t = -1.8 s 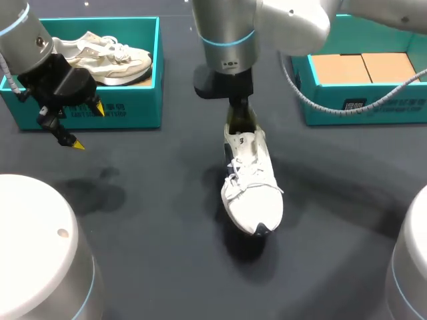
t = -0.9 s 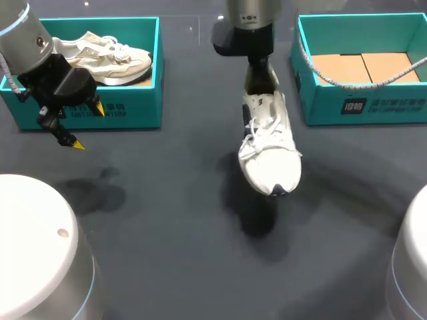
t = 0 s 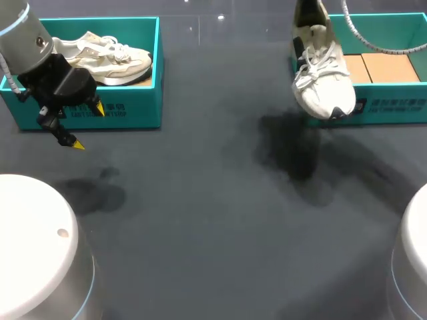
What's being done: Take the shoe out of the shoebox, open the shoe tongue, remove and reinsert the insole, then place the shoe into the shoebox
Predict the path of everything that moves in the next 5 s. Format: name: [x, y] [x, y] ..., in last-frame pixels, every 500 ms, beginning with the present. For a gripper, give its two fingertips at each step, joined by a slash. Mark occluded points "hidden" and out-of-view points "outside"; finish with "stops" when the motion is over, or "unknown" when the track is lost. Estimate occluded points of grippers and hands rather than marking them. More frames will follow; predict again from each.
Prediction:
white sneaker: [322, 61] [332, 55] [368, 29] [378, 14] [378, 16] [378, 24] [384, 15] [389, 11] [388, 19] [388, 33] [388, 41]
robot's right gripper: [311, 16]/[311, 10] [322, 11]/[322, 5] outside outside outside outside outside outside outside outside outside

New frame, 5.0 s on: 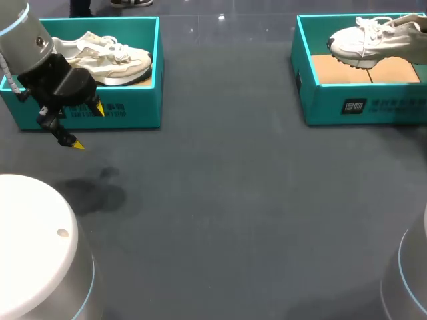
white sneaker: [388, 41] [377, 54] [374, 63] [375, 67] [375, 72] [375, 77] [375, 81] [375, 84] stops
robot's right gripper: outside outside outside outside outside outside [424, 81]/outside [424, 85]/outside [421, 91]/[426, 90] [416, 90]/outside [417, 79]/outside

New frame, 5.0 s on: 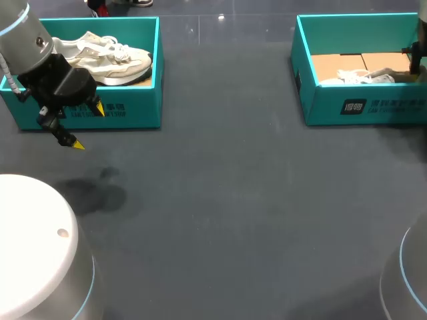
robot's left gripper: [99, 118]/[82, 148] [99, 118]/[82, 148] [99, 118]/[82, 148] [99, 118]/[82, 148] [87, 109]/[75, 139] [63, 89]/[57, 119] [41, 60]/[25, 88] [40, 50]/[19, 74] [39, 41]/[9, 61] [38, 28]/[4, 40] [44, 27]/[11, 32]
robot's right gripper: [417, 79]/outside [408, 63]/outside [400, 57]/outside [392, 58]/outside stops

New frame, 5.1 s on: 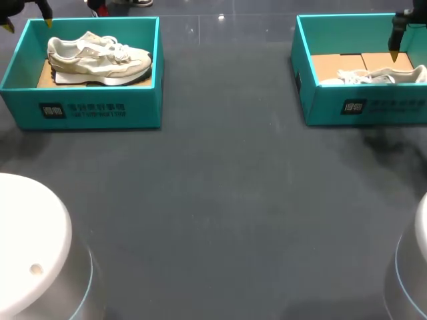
white and beige sneaker: [98, 61] [98, 61] [98, 61] [98, 61] [98, 61] [98, 61] [98, 61] [98, 60] [99, 56] [94, 51] [87, 34]
robot's left gripper: [47, 25]/[14, 29] [53, 27]/[21, 29] [63, 37]/[32, 38] [65, 46]/[34, 47] [68, 55]/[39, 55] [68, 61]/[42, 60] [67, 63]/[45, 63] [63, 61]/[47, 61] [58, 62]/[52, 62] [53, 59]/[48, 59] [45, 41]/[40, 41]

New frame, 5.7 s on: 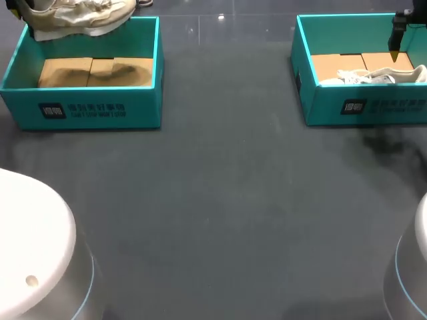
white and beige sneaker: [75, 11] [76, 12] [83, 26] [95, 55] [105, 81] [143, 126] [163, 139] [181, 151] [214, 180] [238, 198] [248, 205]
robot's left gripper: [26, 15]/[19, 15] [21, 13]/[14, 13] [26, 35]/[19, 35] [33, 63]/[26, 62] [41, 85]/[33, 84] [74, 125]/[67, 124] [95, 138]/[87, 137] [105, 144]/[97, 142] [144, 176]/[137, 175] [174, 193]/[167, 192] [187, 201]/[180, 200]

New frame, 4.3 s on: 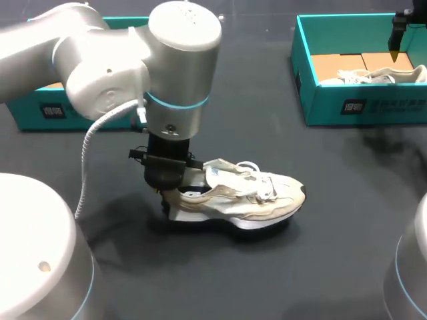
white and beige sneaker: [232, 195] [246, 203] [249, 204] stops
robot's left gripper: [164, 191]/[158, 190] [183, 200]/[177, 199] [190, 198]/[183, 197] [188, 201]/[182, 200] [199, 201]/[174, 196] [206, 186]/[166, 189] [179, 184]/[139, 200] [163, 183]/[129, 210] [147, 177]/[124, 211] [143, 180]/[130, 216] [138, 183]/[130, 218]

